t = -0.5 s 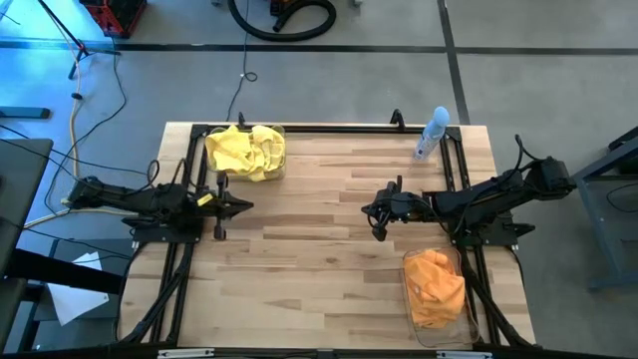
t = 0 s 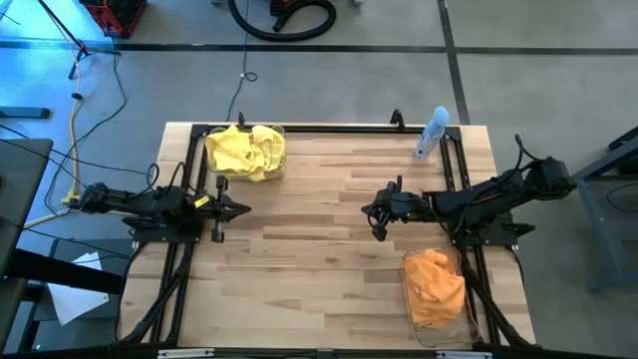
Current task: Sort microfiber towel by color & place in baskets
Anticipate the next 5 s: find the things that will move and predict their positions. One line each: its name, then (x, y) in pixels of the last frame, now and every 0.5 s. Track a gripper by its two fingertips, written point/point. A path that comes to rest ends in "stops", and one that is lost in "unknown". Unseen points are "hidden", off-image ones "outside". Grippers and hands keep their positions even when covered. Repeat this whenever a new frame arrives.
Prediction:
robot's right gripper: (362, 210)/(362, 210) (362, 210)/(362, 210) (362, 210)/(362, 210) (352, 223)/(352, 223) (367, 227)/(367, 227) (390, 220)/(390, 220) (403, 219)/(403, 219) stops

